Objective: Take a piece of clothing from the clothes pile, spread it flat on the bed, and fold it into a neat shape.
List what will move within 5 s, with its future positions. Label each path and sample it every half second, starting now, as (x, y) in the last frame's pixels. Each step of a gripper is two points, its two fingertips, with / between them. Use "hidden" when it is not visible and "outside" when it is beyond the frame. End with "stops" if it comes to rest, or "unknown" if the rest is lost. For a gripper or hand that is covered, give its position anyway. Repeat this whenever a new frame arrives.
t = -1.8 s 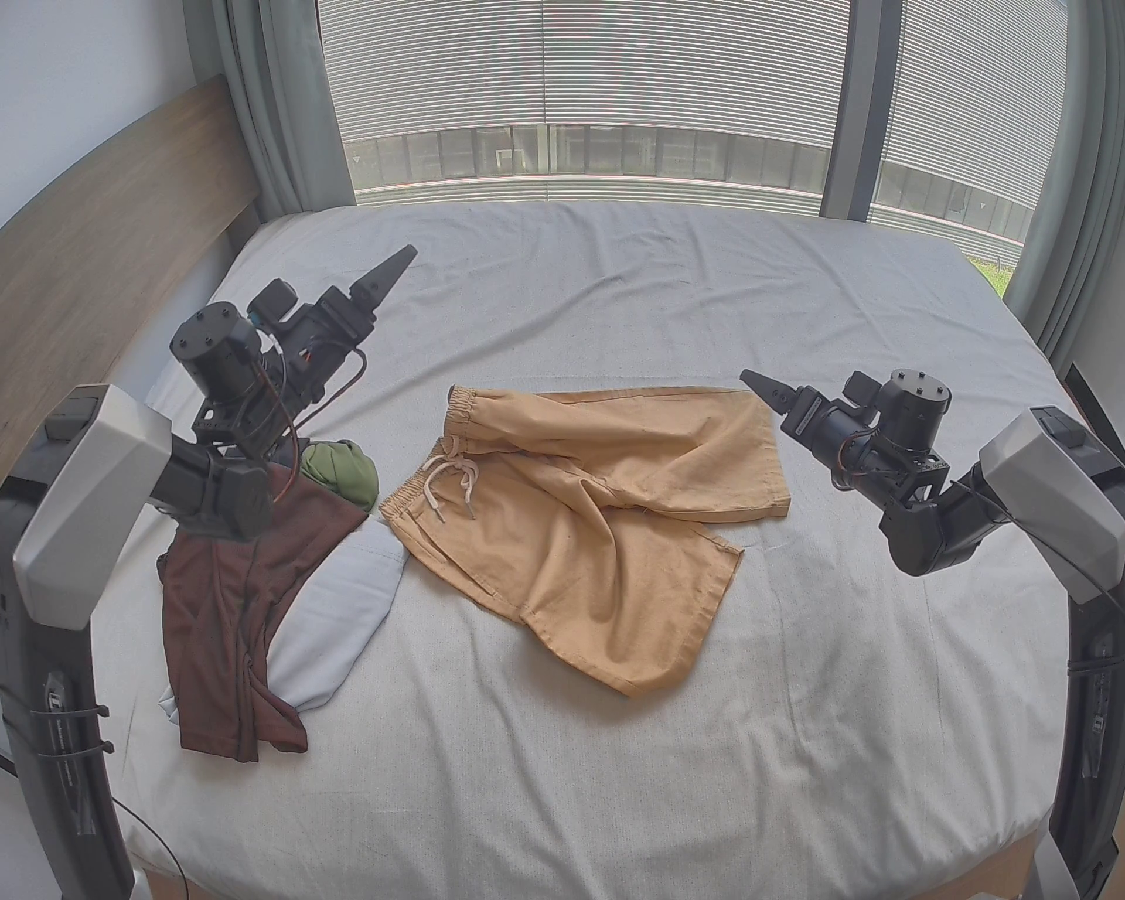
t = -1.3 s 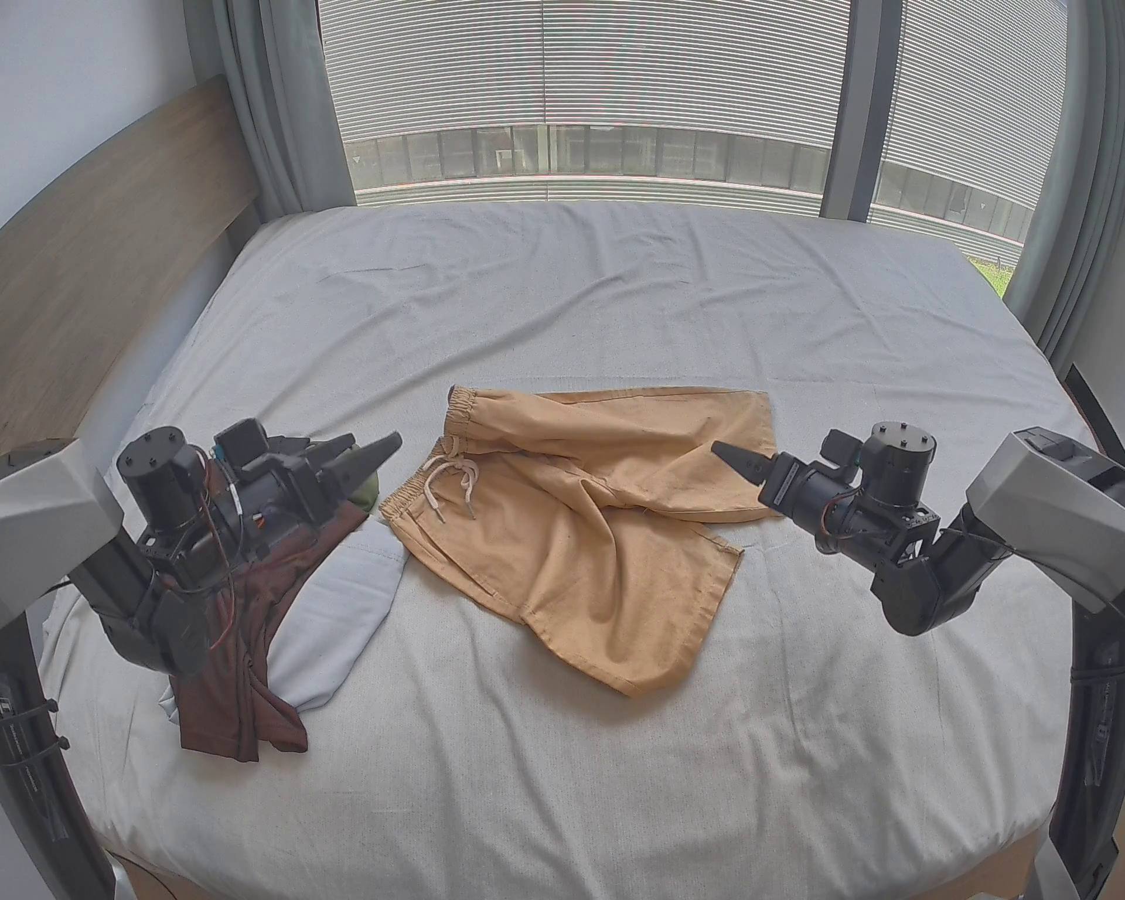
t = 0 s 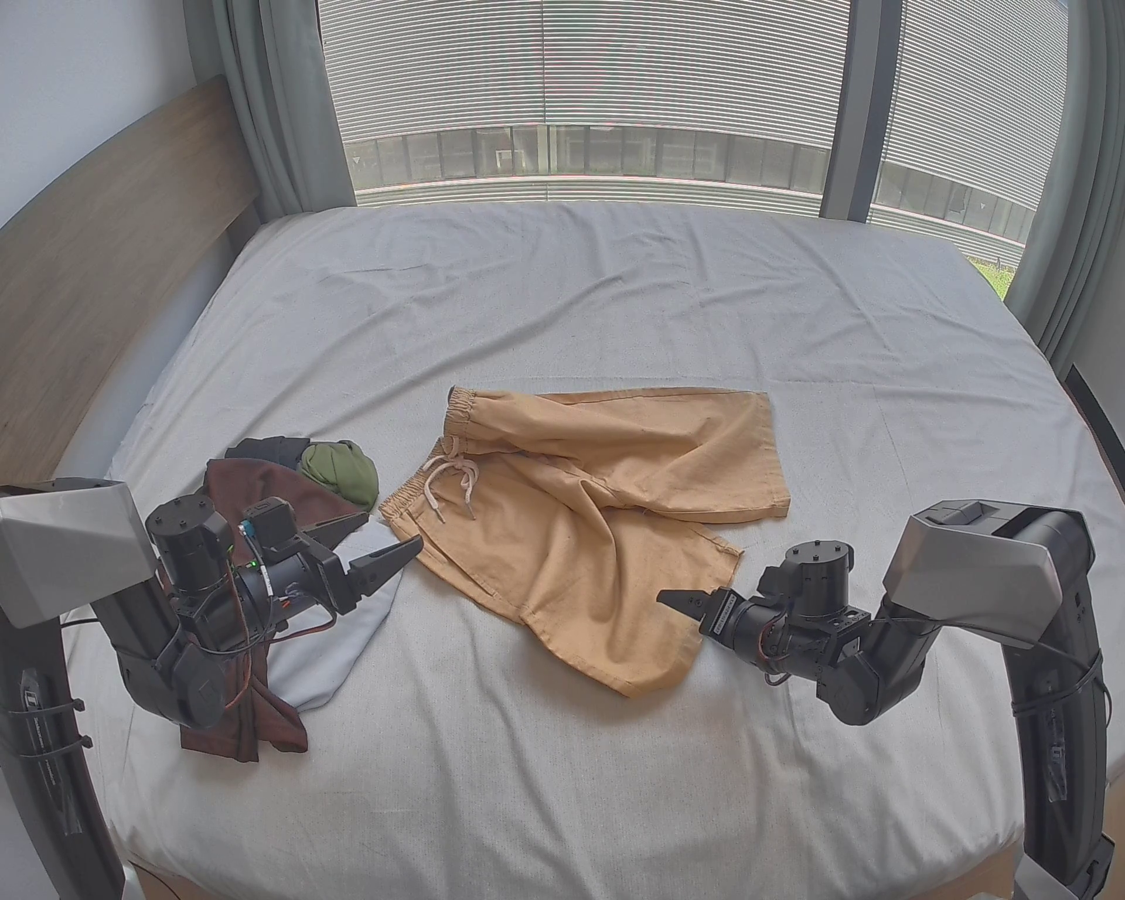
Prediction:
tan drawstring shorts: (605, 515) (606, 517) (610, 519) (621, 524) (631, 530) stops
robot's left gripper: (365, 515)/(417, 540) (367, 517)/(419, 541) (369, 523)/(421, 547) (371, 530)/(423, 553) (383, 547)/(434, 571) (392, 564)/(443, 583) (396, 555)/(447, 566) (404, 558)/(455, 552) (410, 546)/(461, 530) (412, 541)/(463, 523) (430, 529)/(444, 524)
robot's right gripper: (662, 592)/(708, 622) (688, 613)/(691, 614) (714, 617)/(717, 619) (756, 613)/(758, 614) (778, 608)/(780, 610) (792, 616)/(794, 617) (780, 569)/(817, 597) (790, 552)/(825, 588) stops

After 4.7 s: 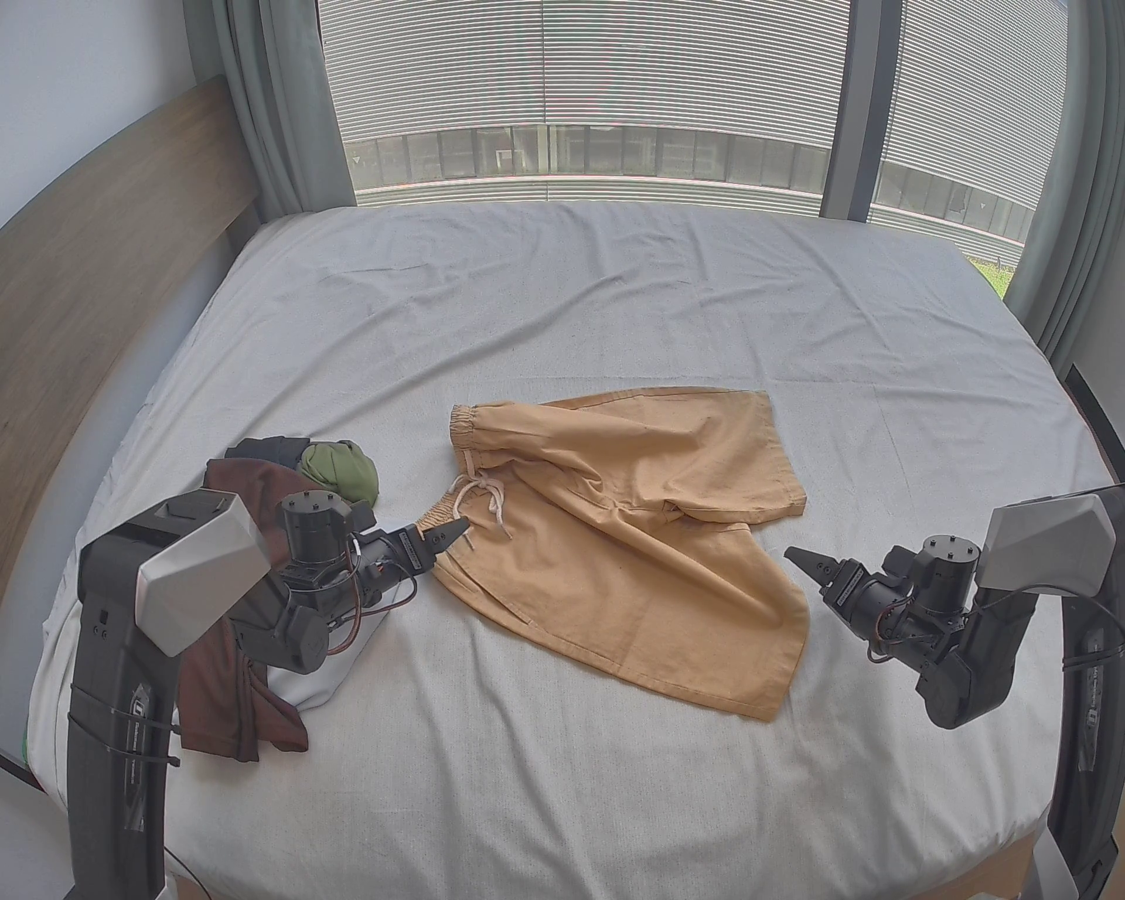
tan drawstring shorts: (636, 536) (636, 536) (628, 541) (624, 545) (624, 546) (624, 546) (623, 553) (619, 569) (615, 585) (610, 605) (610, 612)
robot's left gripper: (413, 538)/(463, 520) (433, 529)/(437, 528) (409, 576)/(413, 575) (400, 580)/(404, 579) (399, 576)/(403, 575) (399, 581)/(403, 580) (399, 593)/(403, 592) (387, 628)/(391, 628) (376, 666)/(380, 666) (371, 703)/(375, 703) (362, 708)/(386, 711)
robot's right gripper: (791, 548)/(825, 583) (788, 553)/(822, 588) (785, 562)/(820, 597) (774, 635)/(817, 655) (734, 684)/(782, 696) (738, 689)/(778, 699) (766, 702)/(769, 703) (786, 712)/(789, 712) (799, 735)/(803, 736) (805, 761)/(808, 761) (800, 759)/(811, 759)

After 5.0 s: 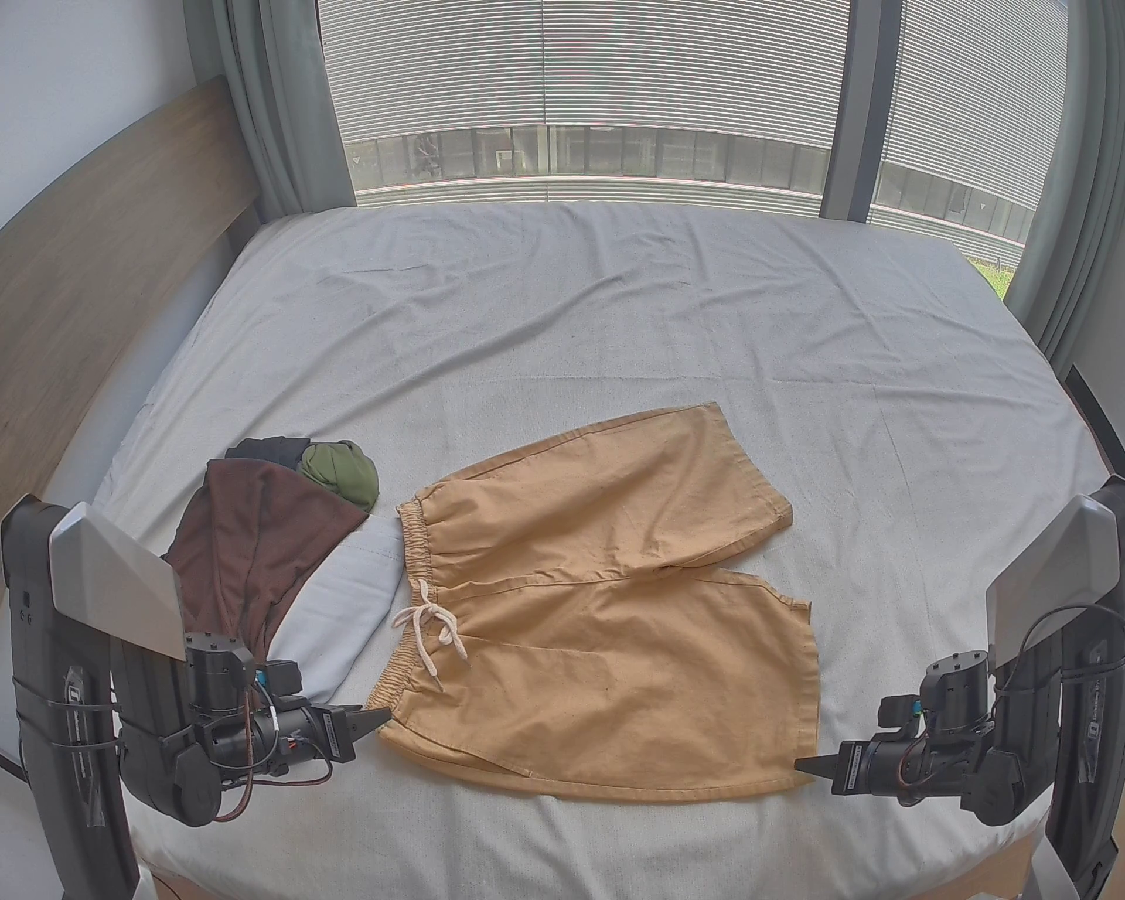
robot's left gripper: (362, 708)/(386, 711) (353, 662)/(410, 668) (366, 653)/(425, 661) (369, 660)/(427, 667) (371, 663)/(430, 670) (373, 666)/(431, 673) (373, 667)/(431, 674) (367, 667)/(426, 674) (344, 681)/(401, 684) (334, 703)/(391, 704) (358, 725)/(416, 728)
robot's right gripper: (800, 759)/(811, 759) (783, 667)/(830, 681) (787, 610)/(830, 633) (787, 579)/(827, 603) (779, 591)/(813, 611) (800, 593)/(802, 594) (821, 574)/(823, 576) (809, 559)/(835, 576) (781, 561)/(825, 579) (771, 573)/(816, 587) (771, 571)/(817, 586)

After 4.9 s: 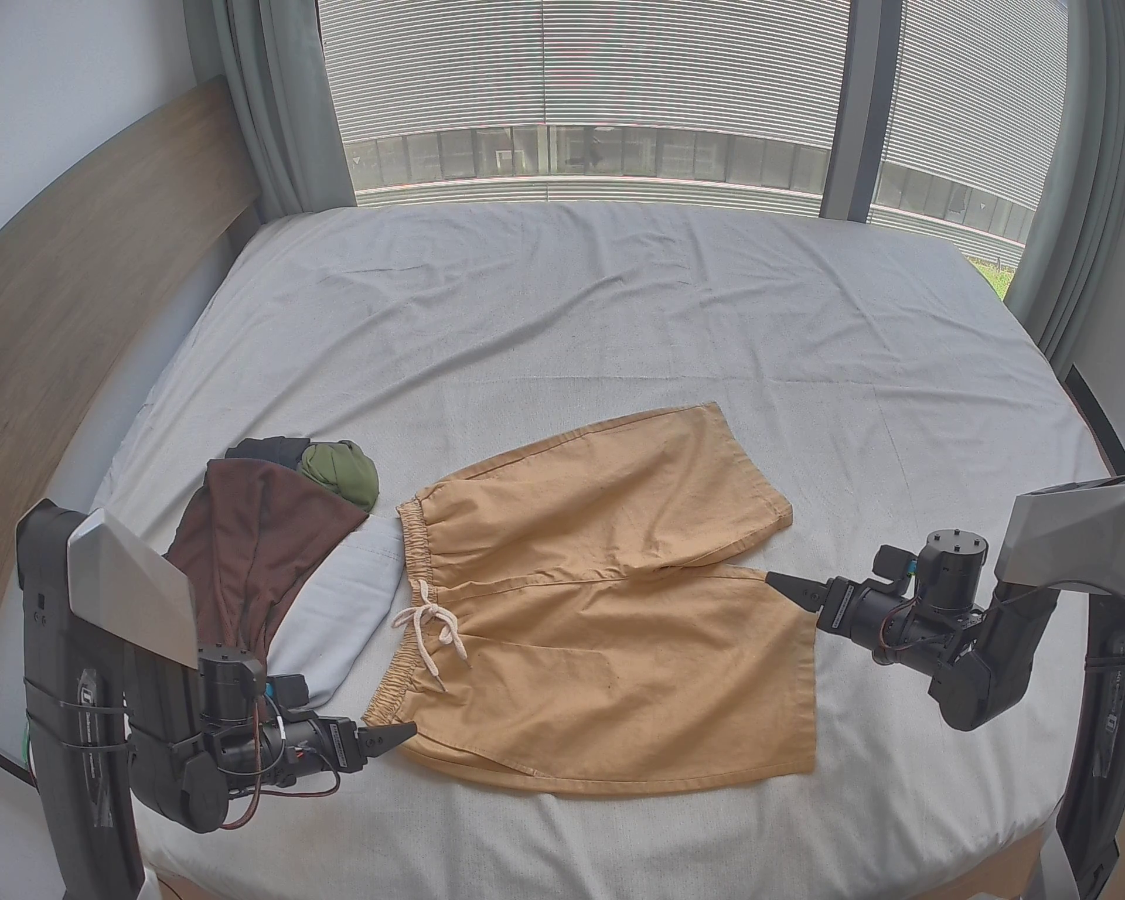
tan drawstring shorts: (610, 608) (610, 608) (610, 608) (610, 608) (610, 608) (610, 608) (610, 608) (610, 608) (610, 617) (603, 631) (600, 621)
robot's left gripper: (354, 723)/(412, 726) (358, 718)/(415, 721) (383, 716)/(388, 717) (383, 714)/(388, 714) (384, 711)/(388, 711) (384, 711)/(389, 711) (384, 711)/(389, 711) (384, 710)/(389, 710) (380, 724)/(385, 724) (367, 761)/(371, 762) (369, 759)/(373, 759)
robot's right gripper: (771, 572)/(817, 586) (771, 572)/(817, 586) (773, 577)/(819, 589) (784, 659)/(835, 659) (770, 725)/(824, 719) (764, 746)/(817, 742) (752, 749)/(806, 746) (784, 751)/(787, 751) (797, 764)/(800, 764) (804, 767)/(807, 767) (809, 746)/(812, 745)

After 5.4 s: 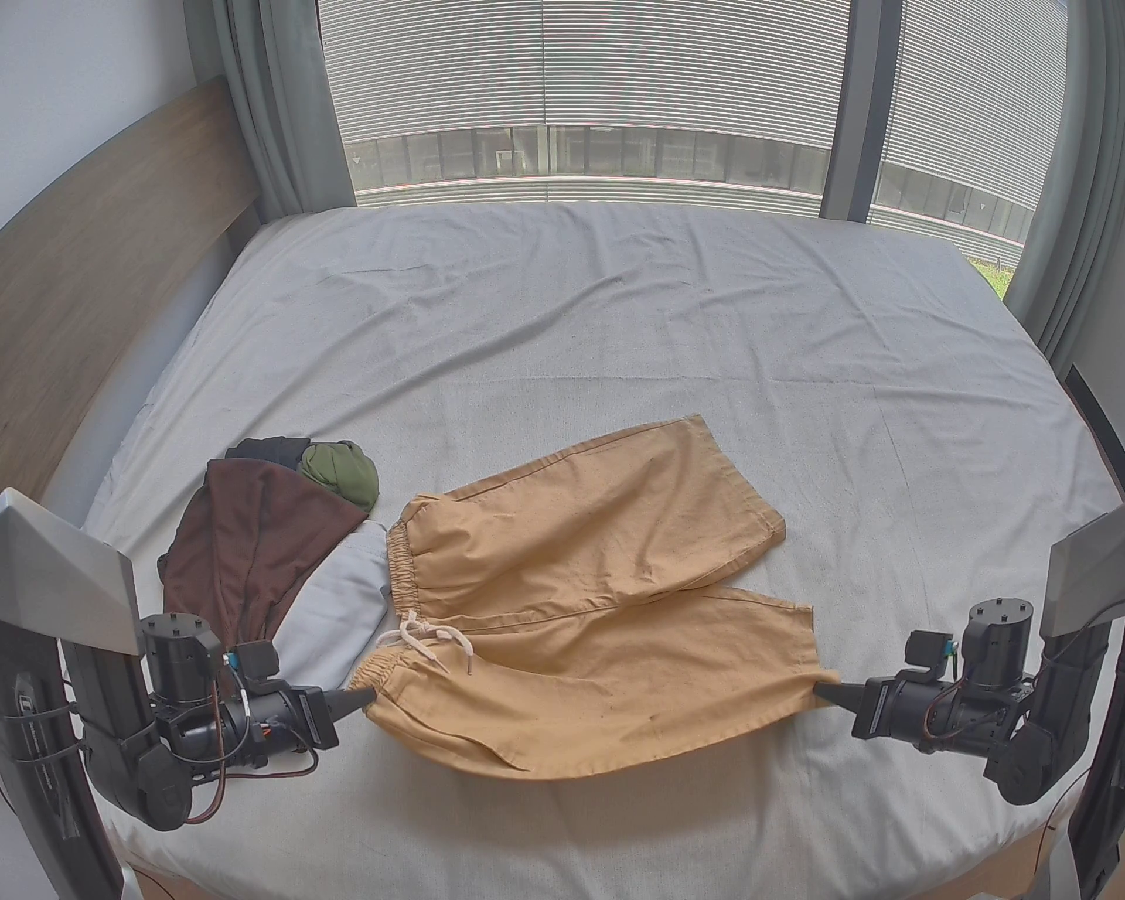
tan drawstring shorts: (599, 608) (600, 589) (601, 569) (600, 552) (598, 539) (599, 530) (596, 527) (592, 526) (587, 529) stops
robot's left gripper: (367, 694)/(372, 694) (372, 642)/(376, 641) (380, 619)/(384, 618) (375, 591)/(379, 589) (375, 573)/(379, 572) (373, 555)/(377, 553) (371, 539)/(375, 536) (375, 534)/(378, 532) (375, 532)/(378, 529) (357, 531)/(390, 498) (340, 516)/(380, 473)
robot's right gripper: (819, 685)/(821, 685) (825, 600)/(827, 601) (822, 551)/(825, 552) (813, 490)/(815, 491) (799, 438)/(802, 439) (792, 405)/(794, 406) (778, 391)/(780, 392) (759, 387)/(761, 389) (745, 389)/(747, 390) (718, 358)/(763, 378) (724, 400)/(769, 420)

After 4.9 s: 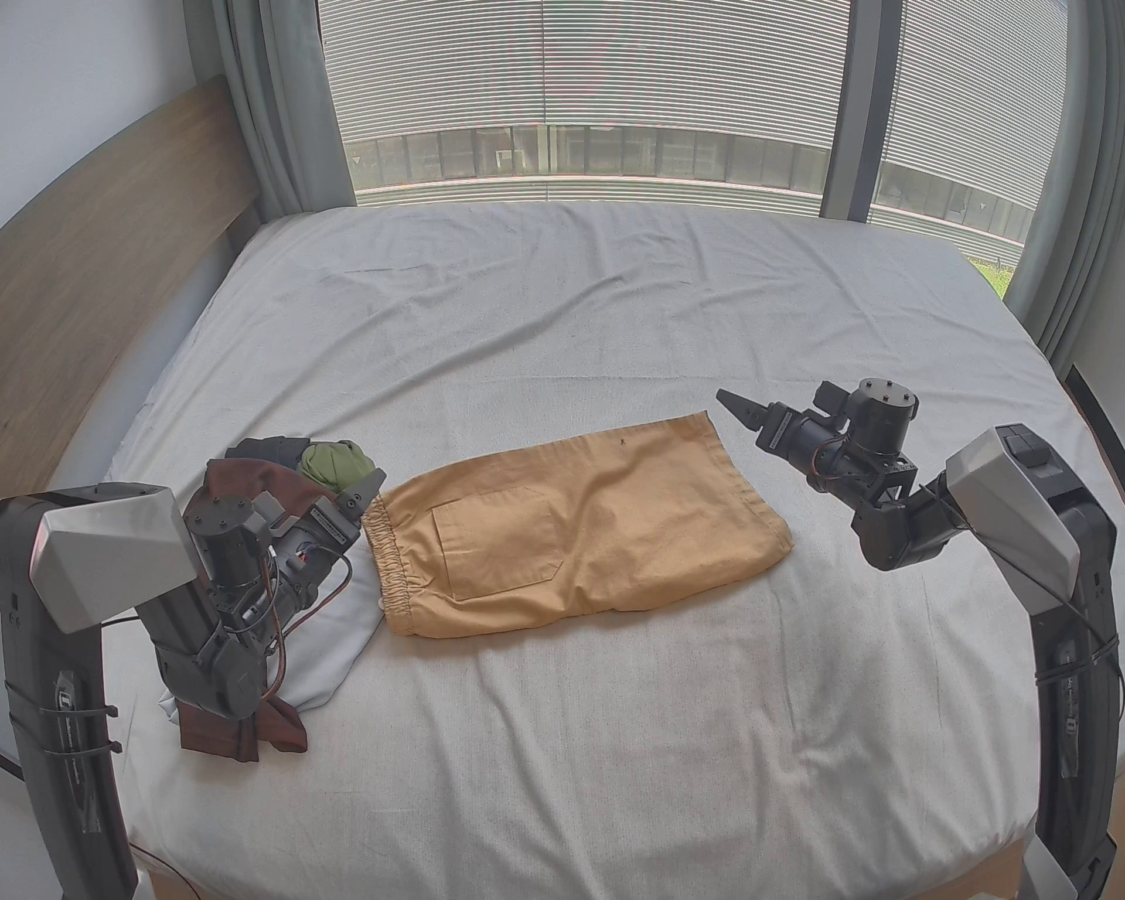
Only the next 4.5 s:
robot's left gripper: (340, 517)/(380, 474) (348, 532)/(396, 498) (358, 561)/(418, 545) (360, 577)/(423, 570) (360, 581)/(423, 574) (360, 582)/(424, 574) (360, 583)/(423, 574) (360, 585)/(423, 577) (359, 586)/(421, 578) (351, 581)/(412, 571)
robot's right gripper: (722, 390)/(767, 409) (715, 461)/(763, 478) (695, 515)/(746, 531) (685, 549)/(736, 568) (673, 571)/(725, 589) (654, 566)/(705, 585) (635, 538)/(685, 559) (628, 542)/(679, 562) (651, 565)/(657, 567) (671, 580)/(675, 581)

